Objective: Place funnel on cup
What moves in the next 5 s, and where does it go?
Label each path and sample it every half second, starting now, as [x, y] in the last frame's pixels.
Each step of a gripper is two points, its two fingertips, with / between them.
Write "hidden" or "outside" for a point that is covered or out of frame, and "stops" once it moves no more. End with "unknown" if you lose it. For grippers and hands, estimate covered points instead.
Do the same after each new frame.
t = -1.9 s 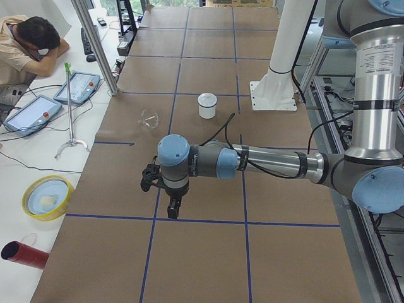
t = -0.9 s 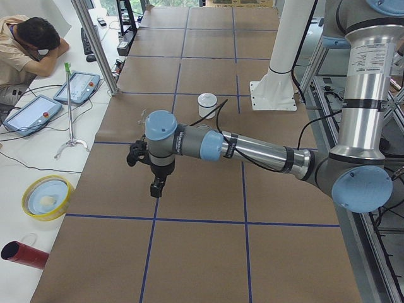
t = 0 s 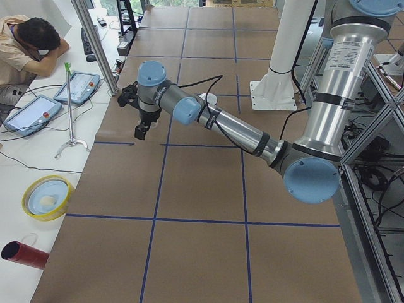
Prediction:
robot's left gripper: [141, 139]/[153, 123] [169, 111]/[174, 96] [195, 91]/[194, 78] [204, 93]/[202, 82] [205, 98]/[204, 88] [206, 100]/[204, 90] [206, 100]/[204, 91] [205, 98]/[205, 96] [205, 99]/[205, 95] [207, 101]/[206, 91] [209, 101]/[208, 91]

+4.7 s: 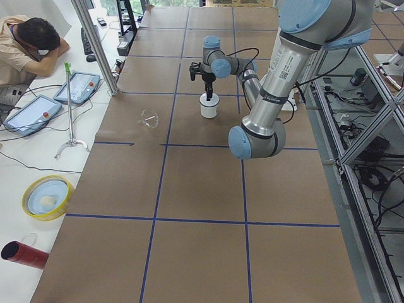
white round lid: [209, 99] [209, 99] [209, 99] [210, 99] [211, 99] [211, 108] [210, 124] [209, 136] stops
robot's left gripper: [208, 101]/[207, 91] [209, 101]/[208, 91] [209, 100]/[208, 94] [208, 98]/[208, 94] [208, 89]/[208, 85] [211, 107]/[212, 103] [207, 131]/[208, 126] [208, 136]/[209, 131] [208, 135]/[209, 130] [201, 122]/[202, 109] [184, 102]/[178, 88]

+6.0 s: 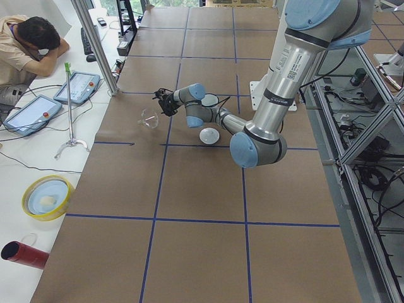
clear funnel: [149, 119] [149, 119] [148, 114] [147, 108] [146, 101] [168, 93] [193, 83] [209, 79] [209, 86] [208, 93] [208, 95]
robot's left gripper: [162, 113]/[154, 100] [151, 118]/[143, 106] [147, 117]/[140, 107] [143, 112]/[142, 111] [141, 96]/[141, 95] [157, 69]/[156, 69] [187, 63]/[186, 63] [207, 73]/[206, 72] [205, 79]/[205, 78] [205, 87]/[204, 87] [206, 92]/[206, 91]

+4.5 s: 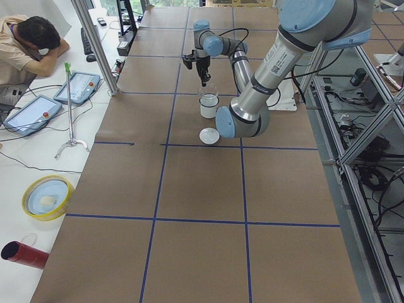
robot's left gripper: [205, 87]/[204, 87] [206, 92]/[206, 91] [206, 94]/[206, 94] [206, 94]/[205, 93] [208, 94]/[204, 88] [204, 90]/[203, 79] [185, 111]/[189, 98] [163, 177]/[172, 160] [183, 222]/[187, 199] stops

